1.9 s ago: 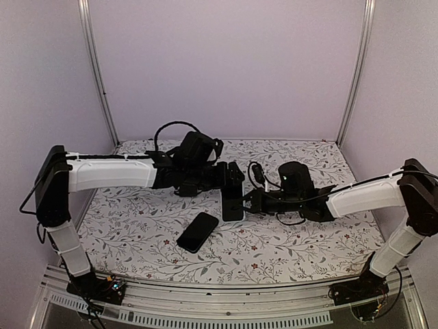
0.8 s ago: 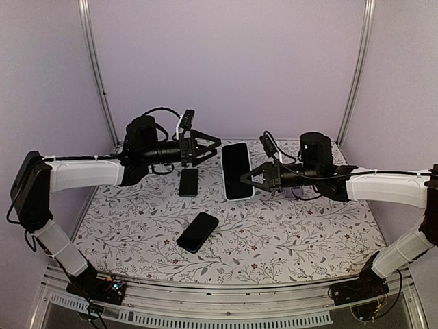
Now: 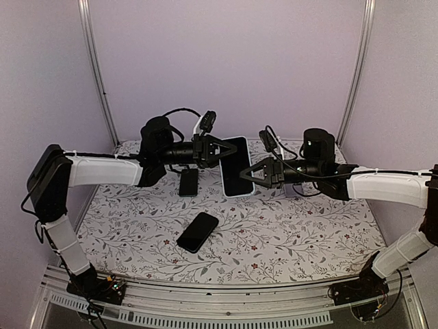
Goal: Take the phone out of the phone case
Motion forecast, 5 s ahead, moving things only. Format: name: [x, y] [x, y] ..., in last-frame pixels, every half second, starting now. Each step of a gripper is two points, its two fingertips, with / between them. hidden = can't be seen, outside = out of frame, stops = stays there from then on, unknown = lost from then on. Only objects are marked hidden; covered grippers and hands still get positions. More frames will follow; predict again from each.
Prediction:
black phone: [236, 167] [243, 166] [243, 165] [237, 155] [236, 154] [234, 152] [232, 148] [230, 143] stops
light blue phone case: [236, 167] [243, 167] [243, 165] [237, 156] [236, 155] [234, 153] [232, 149] [230, 143] stops
robot's left gripper: [237, 154]/[236, 150] [237, 152]/[236, 149] [236, 149]/[236, 148] [228, 141]/[227, 140] [226, 140]/[226, 139] [225, 139]/[224, 138] [222, 136]/[222, 135] [219, 129]/[218, 128] stops
robot's right gripper: [242, 175]/[242, 176] [248, 174]/[248, 175] [248, 171]/[249, 176] [255, 178]/[259, 182] [258, 175]/[263, 180] [258, 176]/[263, 180] [257, 173]/[261, 178] [259, 186]/[266, 192] [259, 181]/[263, 183] [256, 170]/[259, 172] [256, 169]/[258, 174]

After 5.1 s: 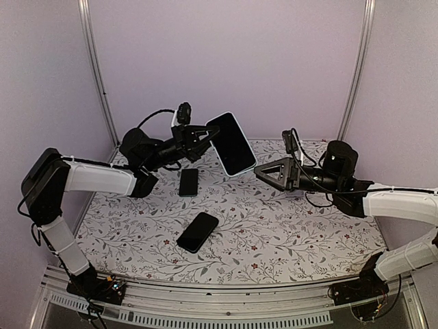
black phone: [231, 144] [234, 145] [244, 151] [236, 149] [234, 147] [233, 146] [233, 144] [236, 141] [234, 142] [231, 143] [232, 147]
light blue phone case: [231, 145] [234, 146] [244, 151] [236, 150] [234, 148] [233, 147] [233, 145] [236, 142] [234, 143] [232, 144] [232, 148]
robot's left gripper: [220, 131]/[219, 130] [224, 133]/[223, 131] [234, 134]/[233, 133] [223, 135]/[222, 134] [223, 134]/[222, 133] [222, 134]/[221, 133] [222, 132]/[222, 131] [228, 130]/[227, 129] [224, 128]/[223, 127] [222, 126]/[221, 125] [226, 133]/[225, 131]
robot's right gripper: [256, 170]/[258, 174] [253, 173]/[254, 179] [253, 170]/[257, 177] [268, 165]/[269, 169] [260, 172]/[263, 175] [258, 171]/[261, 175] [258, 170]/[260, 175] [253, 167]/[255, 172] [244, 169]/[245, 169] [239, 169]/[241, 169] [239, 174]/[245, 172]

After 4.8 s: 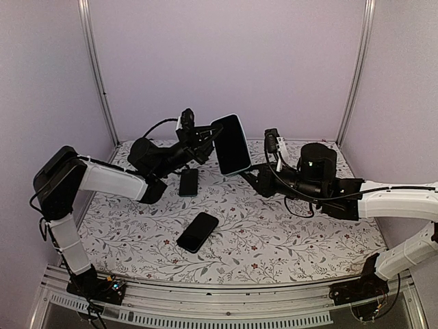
black phone: [231, 144] [233, 152] [236, 163] [240, 164] [243, 156] [246, 143] [249, 133] [247, 134] [247, 134] [246, 137] [245, 143]
light blue phone case: [231, 145] [234, 154] [236, 163] [240, 166] [243, 158] [246, 145] [249, 135] [247, 135] [247, 136] [246, 138] [245, 144]
robot's left gripper: [224, 129]/[223, 128] [229, 138]/[228, 136] [234, 147]/[234, 145] [236, 152]/[234, 142] [219, 153]/[221, 139] [221, 164]/[221, 149] [239, 174]/[238, 158] [243, 164]/[241, 148] [238, 158]/[238, 145] [236, 159]/[237, 152] [232, 154]/[233, 150]
robot's right gripper: [241, 171]/[244, 170] [239, 178]/[244, 177] [244, 176]/[247, 176] [248, 177]/[249, 177] [251, 169]/[251, 170] [253, 156]/[253, 157] [255, 146]/[255, 146] [248, 149]/[249, 150] [248, 148]/[248, 149] [248, 152]/[248, 153] [247, 157]/[247, 157]

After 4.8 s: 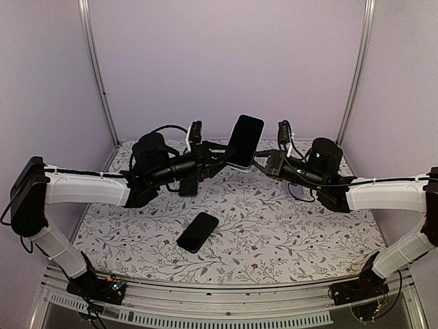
black phone: [244, 142] [245, 144] [246, 146] [241, 144] [232, 141] [221, 143] [210, 147] [202, 150] [188, 153] [173, 162] [169, 176]
light blue phone case: [244, 143] [245, 145] [247, 147] [259, 153] [272, 160] [273, 171] [271, 178] [268, 182] stops
robot's left gripper: [232, 155]/[234, 149] [232, 154]/[233, 154] [234, 158]/[234, 158] [234, 157]/[235, 157] [220, 151]/[221, 150] [209, 154]/[210, 153] [198, 158]/[199, 157] [193, 161]/[194, 161] [181, 163]/[181, 163] [161, 166]/[162, 166] [163, 179]/[163, 179]
robot's right gripper: [246, 157]/[247, 157] [248, 159]/[248, 160] [254, 160]/[255, 160] [267, 167]/[268, 167] [278, 169]/[280, 169] [280, 177]/[281, 178] [276, 185]/[277, 186] [275, 186]/[283, 189] [275, 176]/[287, 179] [278, 150]/[296, 155] [291, 140]/[307, 144]

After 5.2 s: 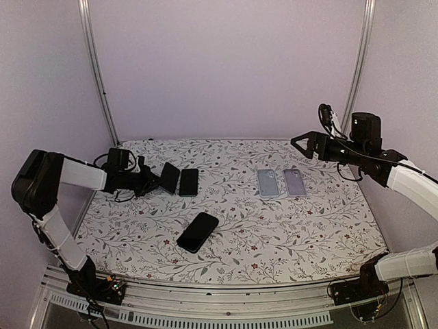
robot's left gripper: [162, 182]/[163, 182] [164, 184]/[164, 183] [160, 189]/[163, 185] [156, 192]/[165, 183] [149, 188]/[164, 175] [150, 186]/[165, 176] [144, 186]/[162, 178] [144, 191]/[162, 183] [170, 201]/[191, 199] [190, 215]/[214, 222] [189, 228]/[211, 240]
robot's right gripper: [292, 141]/[308, 145] [294, 142]/[310, 145] [296, 143]/[312, 146] [296, 148]/[313, 151] [293, 156]/[310, 161] [291, 166]/[310, 171] [280, 177]/[300, 182] [274, 179]/[294, 183] [268, 181]/[290, 184] stops

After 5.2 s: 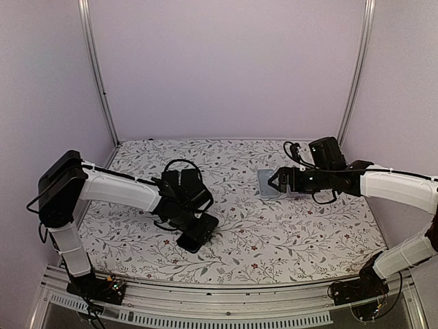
phone in black case: [198, 232] [198, 231] [207, 225] [223, 221] [232, 220] [234, 220] [237, 211] [240, 203] [241, 199] stops
robot's left gripper: [188, 228]/[210, 240] [192, 226]/[209, 237] [200, 221]/[217, 231] [217, 213]/[234, 224] [227, 214]/[244, 225] [226, 213]/[245, 226] [226, 203]/[248, 217] [220, 185]/[237, 188] [233, 176]/[237, 175] [236, 177]/[238, 175] [237, 185]/[240, 183]
robot's right gripper: [269, 182]/[290, 185] [264, 193]/[282, 197] [253, 202]/[267, 209] [242, 210]/[254, 218] [241, 206]/[247, 211] [243, 206]/[244, 208] [245, 200]/[246, 201] [250, 180]/[251, 181] stops

